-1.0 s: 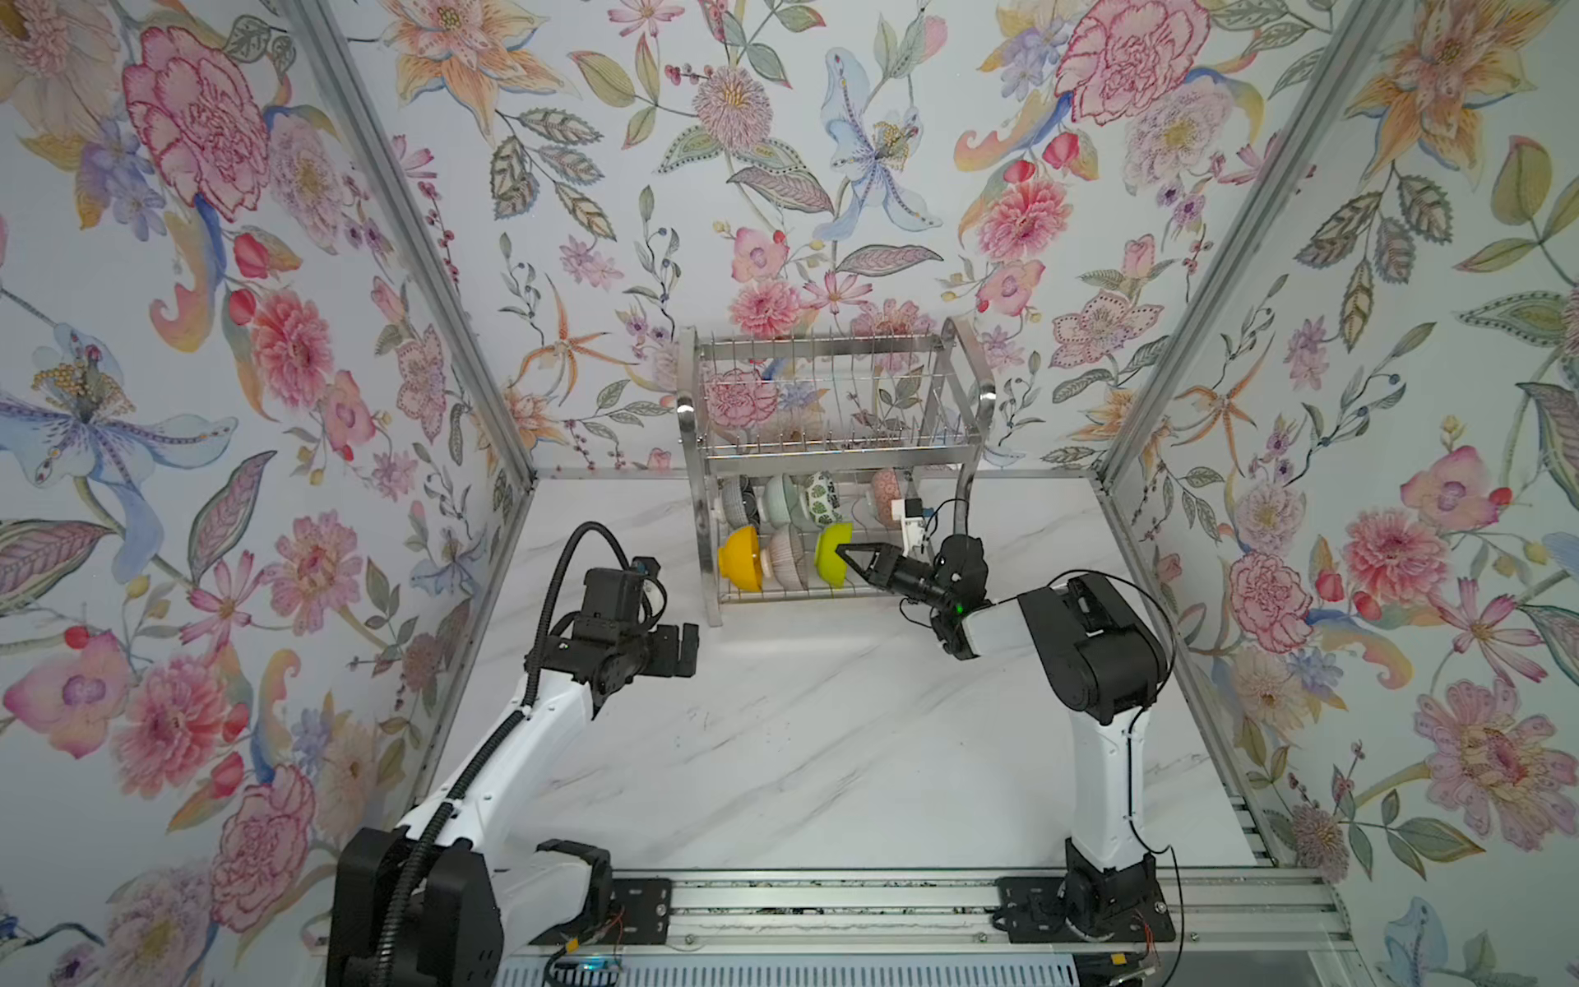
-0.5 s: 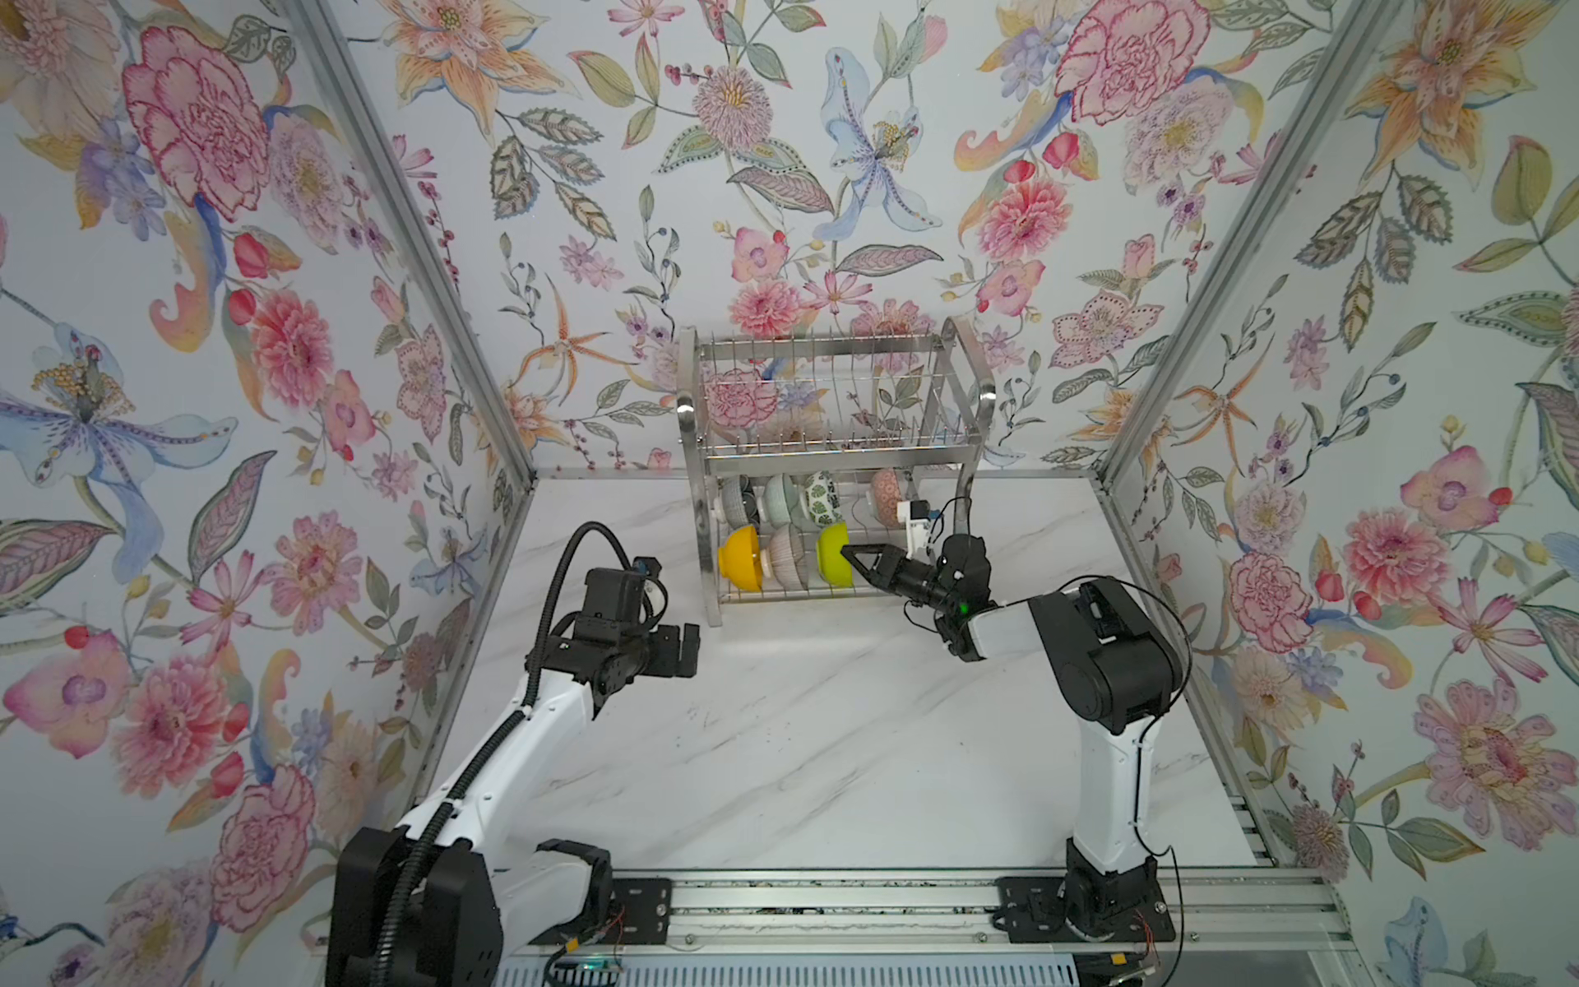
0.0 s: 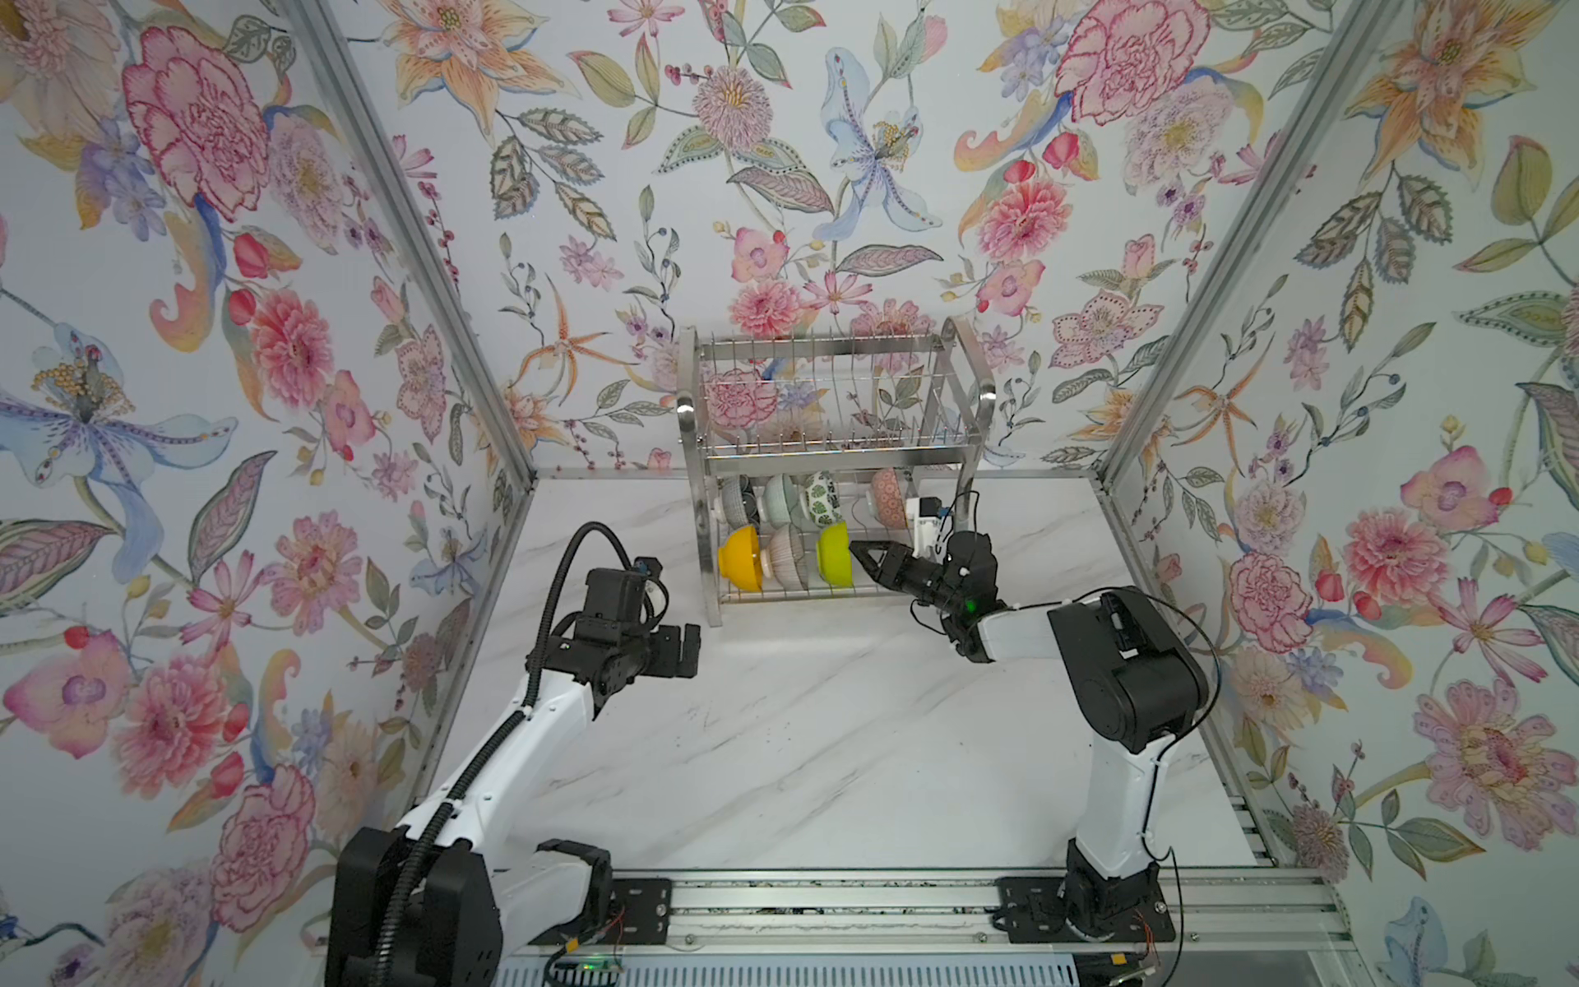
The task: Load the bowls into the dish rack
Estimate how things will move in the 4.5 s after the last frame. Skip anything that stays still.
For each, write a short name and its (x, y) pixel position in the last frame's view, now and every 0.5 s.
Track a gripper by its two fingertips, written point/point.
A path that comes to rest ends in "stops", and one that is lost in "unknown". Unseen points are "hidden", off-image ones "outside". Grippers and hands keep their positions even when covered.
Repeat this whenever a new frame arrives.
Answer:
robot's left gripper: (638, 637)/(700, 644) (638, 637)/(700, 644) (634, 629)/(698, 636) (623, 615)/(690, 623) (584, 589)/(659, 593) (551, 619)/(621, 608) (546, 628)/(610, 611) (555, 610)/(618, 597) stops
robot's right gripper: (851, 545)/(859, 548) (835, 543)/(852, 541) (842, 551)/(885, 538) (898, 555)/(952, 544) (995, 576)/(1058, 584) (1033, 594)/(1096, 608) stops

